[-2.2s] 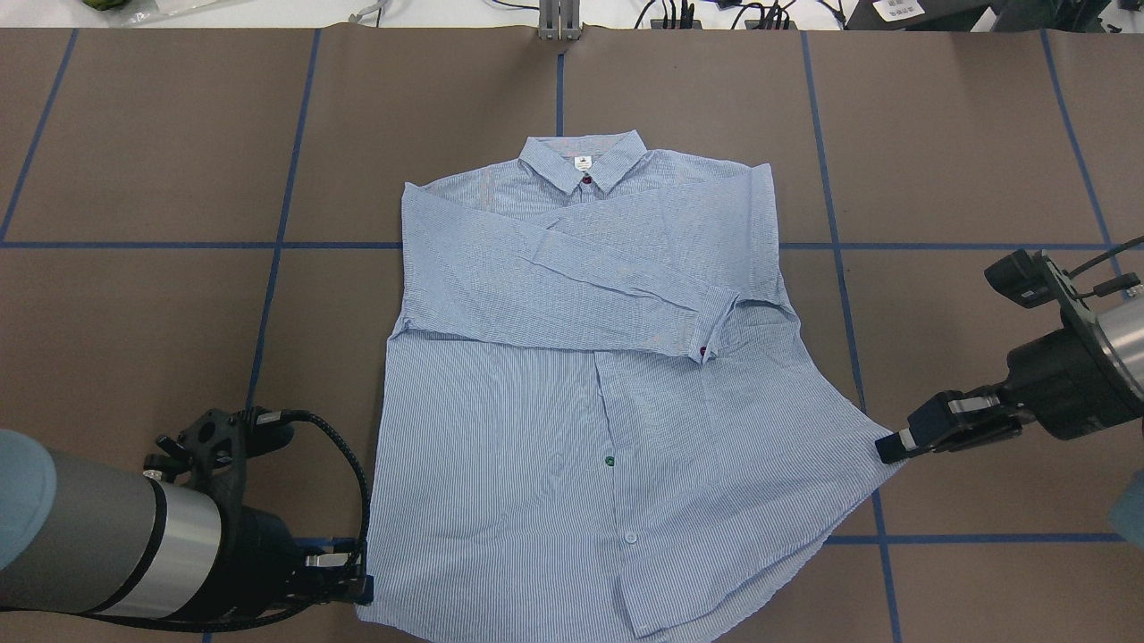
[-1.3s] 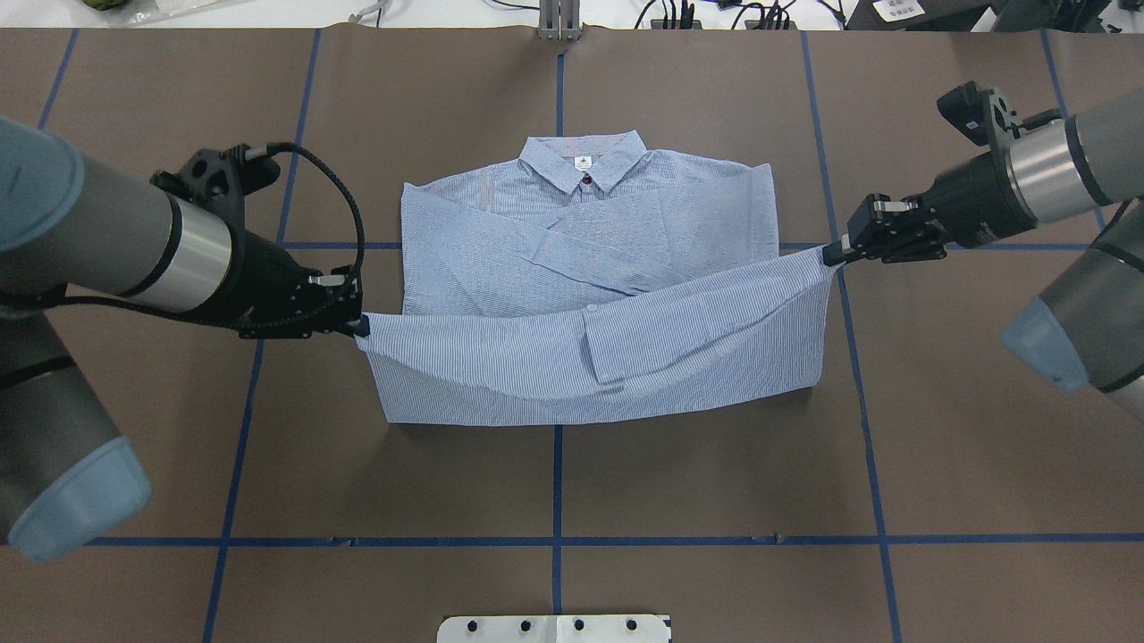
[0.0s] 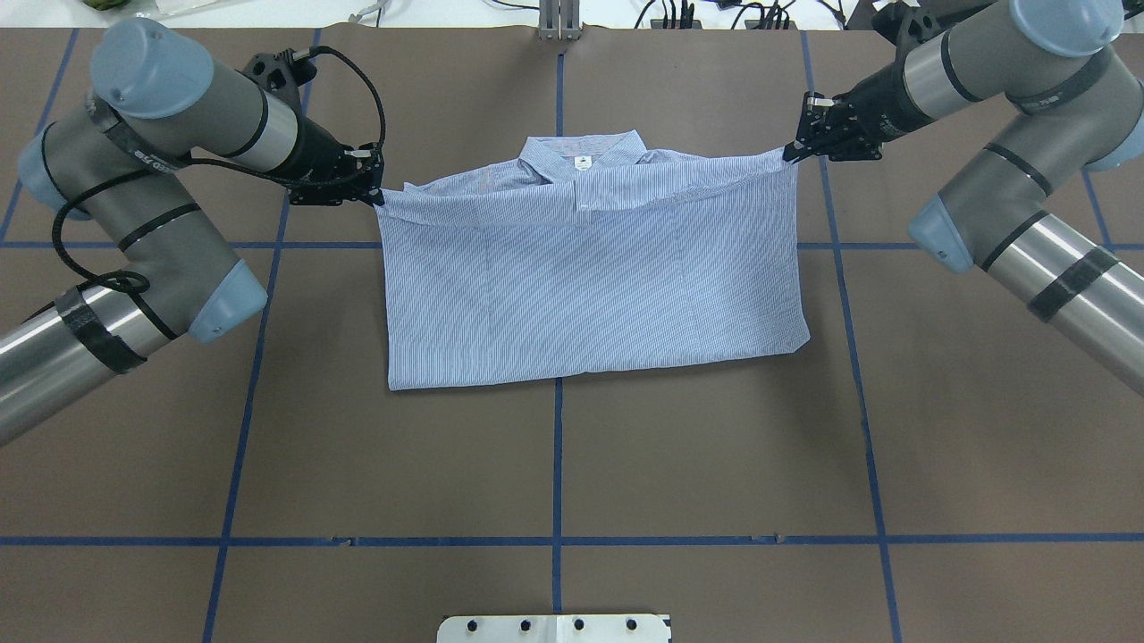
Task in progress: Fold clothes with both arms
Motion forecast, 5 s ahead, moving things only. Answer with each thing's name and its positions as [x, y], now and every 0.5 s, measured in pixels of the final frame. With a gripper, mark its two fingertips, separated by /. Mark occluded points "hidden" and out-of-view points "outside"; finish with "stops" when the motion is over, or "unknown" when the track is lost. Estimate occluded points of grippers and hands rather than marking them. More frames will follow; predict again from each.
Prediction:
blue striped shirt: [595, 266] [595, 266] [595, 268] [595, 268] [595, 268] [595, 268] [595, 268] [595, 268] [594, 268] [602, 280] [617, 301]
robot's left gripper: [379, 201]/[379, 201] [386, 198]/[386, 197] [385, 198]/[387, 198] [367, 201]/[405, 186] [357, 200]/[412, 175] stops
robot's right gripper: [786, 156]/[788, 157] [787, 160]/[789, 160] [779, 167]/[781, 168] [767, 165]/[796, 180] [750, 212]/[800, 234] [761, 268]/[812, 287] [763, 292]/[813, 310] [764, 310]/[810, 326] [776, 333]/[789, 337] [787, 348]/[788, 348] [796, 412]/[796, 412]

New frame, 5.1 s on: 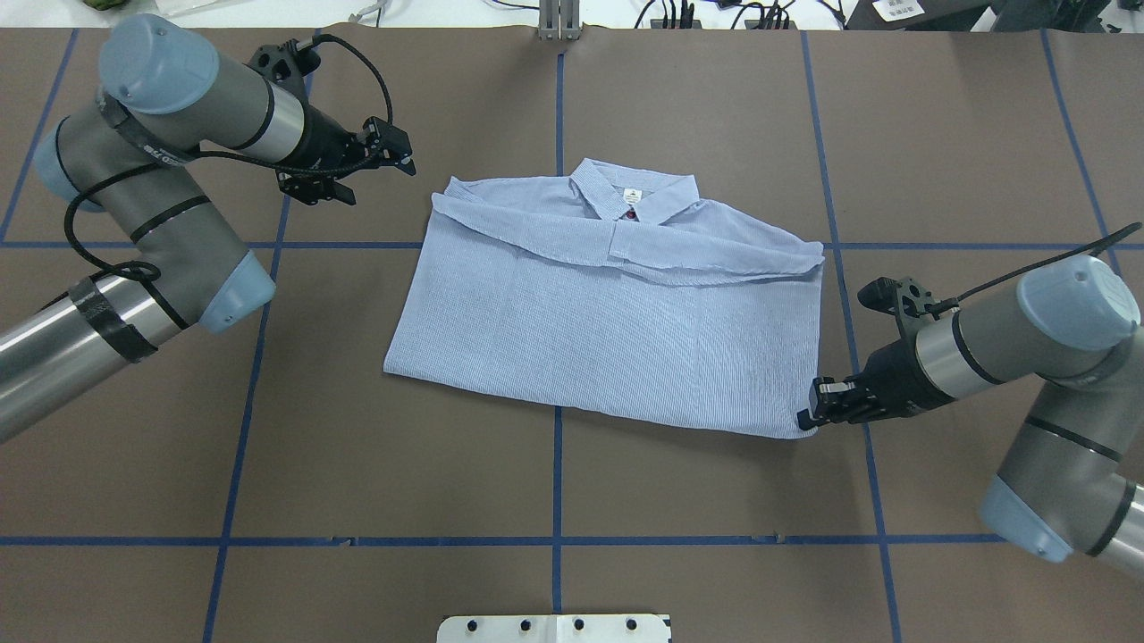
blue striped shirt: [618, 304] [650, 374] [682, 444] [690, 461] [690, 461] [690, 461] [690, 461] [690, 461] [690, 461] [690, 461] [671, 440]
robot's left gripper: [356, 198]/[411, 172] [357, 198]/[412, 171] [357, 198]/[412, 171] [358, 204]/[414, 177] [392, 277]/[448, 246] [431, 370]/[488, 334] [434, 415]/[490, 381] [432, 416]/[483, 384] [449, 409]/[471, 395] [461, 401]/[462, 401] [442, 348]/[442, 347]
robot's right gripper: [801, 421]/[801, 421] [838, 544]/[839, 544] outside [783, 634]/[814, 628] [775, 471]/[828, 473] [798, 380]/[848, 390] [801, 371]/[852, 382] [802, 368]/[852, 380] [805, 364]/[855, 376] [807, 362]/[857, 374] [811, 355]/[861, 368]

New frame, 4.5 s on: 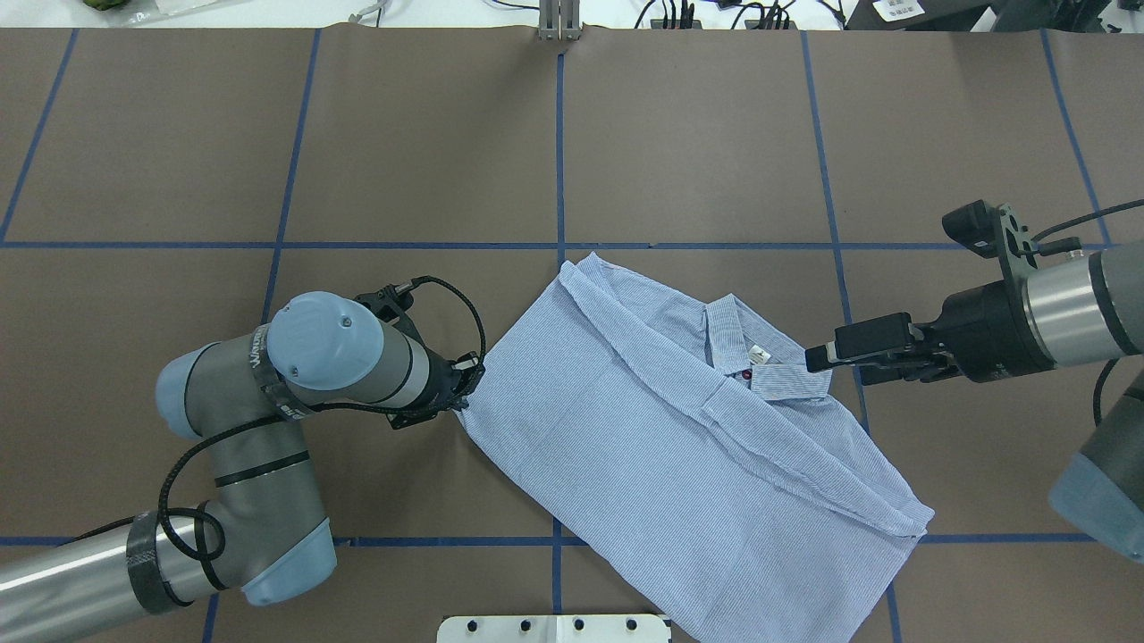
blue striped shirt: [690, 461] [671, 440] [633, 400] [598, 351] [588, 334] [583, 323] stops
robot's left gripper: [461, 402]/[462, 401] [442, 349]/[442, 349] [451, 241]/[451, 241] [471, 159]/[471, 159] [481, 123]/[481, 123] [459, 137]/[488, 118] [401, 192]/[451, 165] [327, 250]/[383, 223] [294, 291]/[353, 264] [299, 300]/[357, 275] [307, 311]/[366, 286]
robot's right gripper: [807, 362]/[857, 374] [810, 355]/[861, 368] [821, 342]/[871, 356] [829, 334]/[878, 349] [831, 327]/[881, 344] [820, 311]/[871, 328] [759, 289]/[820, 303] [662, 288]/[733, 292] [592, 277]/[661, 273] [571, 272]/[634, 263] [585, 283]/[646, 268]

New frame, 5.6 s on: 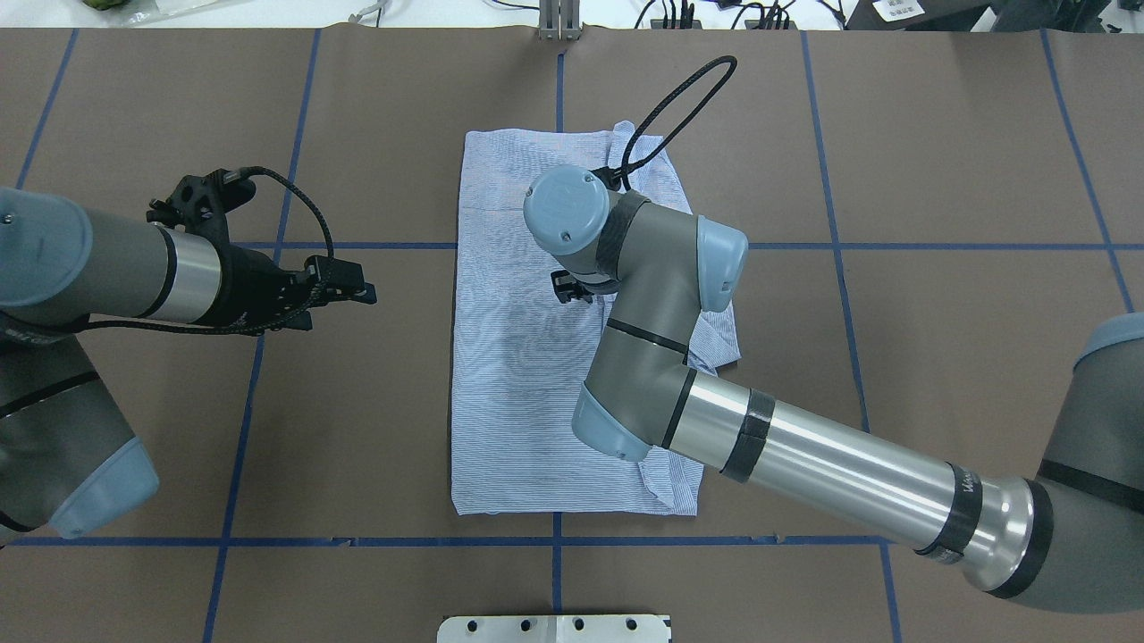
robot's left gripper: [314, 319]/[372, 296] [320, 326]/[379, 302] [333, 337]/[392, 313] [362, 351]/[421, 326] [372, 351]/[431, 326] [403, 414]/[463, 388] [441, 493]/[500, 465] [453, 497]/[505, 472] [448, 498]/[499, 474] [456, 496]/[497, 477] [463, 493]/[492, 479]
robot's right gripper: [594, 296]/[653, 278] [607, 299]/[665, 279] [648, 292]/[707, 269] [739, 290]/[800, 262] [758, 293]/[821, 263] [746, 315]/[815, 290] [723, 353]/[798, 336] [707, 382]/[783, 370] stops

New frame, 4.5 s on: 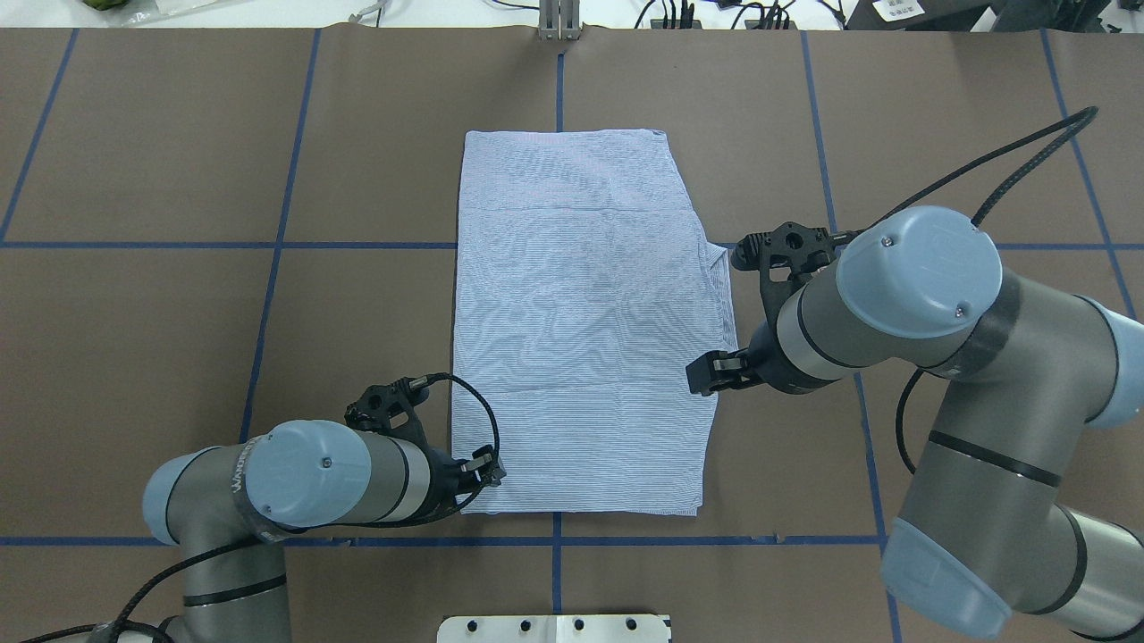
robot's left gripper: [456, 496]/[497, 476] [463, 493]/[493, 479] [480, 486]/[481, 486] stops
robot's right gripper: [706, 387]/[782, 377] [706, 387]/[782, 377] [699, 396]/[775, 390] [679, 436]/[752, 442] [665, 477]/[735, 500] [666, 485]/[731, 518] [647, 481]/[709, 517] [651, 481]/[712, 516] [653, 483]/[712, 516] [667, 492]/[690, 505] [674, 496]/[680, 500]

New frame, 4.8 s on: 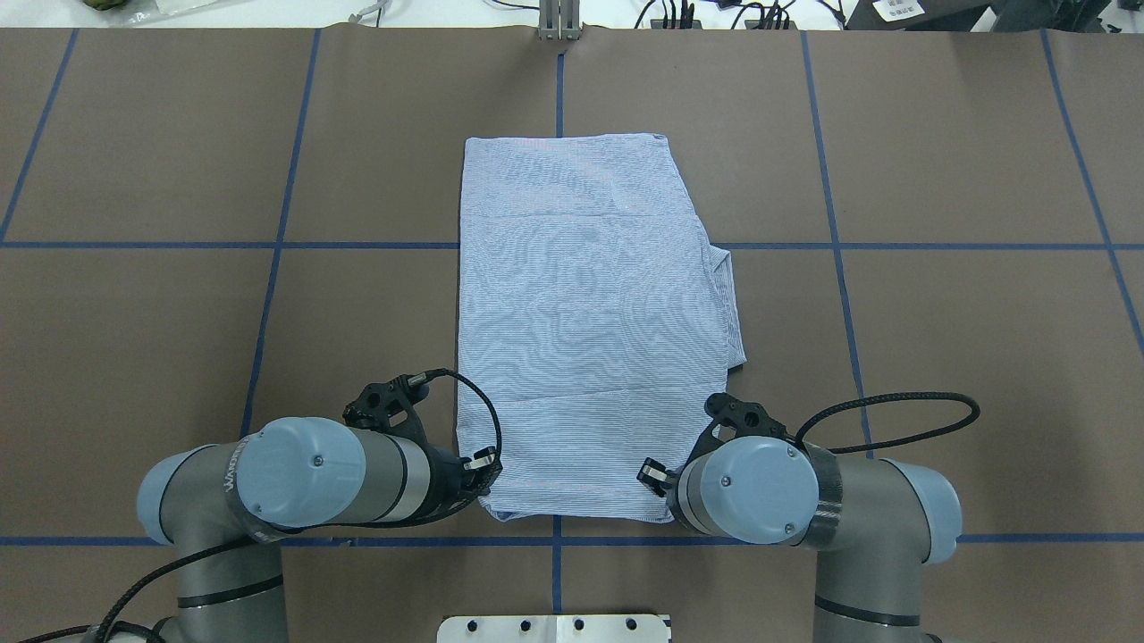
blue striped shirt: [590, 330] [588, 337] [587, 343] [585, 360] [581, 417] [578, 481] [576, 487] [576, 455] [577, 429] [576, 418] [574, 407]
robot's left gripper: [484, 486]/[484, 486] [486, 486]/[486, 485] [489, 491]/[489, 491] [481, 513]/[481, 513] [470, 566]/[470, 566] [467, 640]/[468, 639] outside [448, 588]/[449, 587] [447, 470]/[448, 470] [445, 410]/[446, 410] [448, 369]/[448, 369]
robot's right gripper: [670, 494]/[685, 503] [673, 496]/[677, 498] [672, 497]/[676, 500] [684, 512]/[688, 514] [691, 557]/[695, 559] [687, 630]/[692, 632] [691, 615]/[696, 618] [696, 548]/[700, 551] [678, 458]/[682, 461] [660, 391]/[664, 394] [646, 351]/[649, 353]

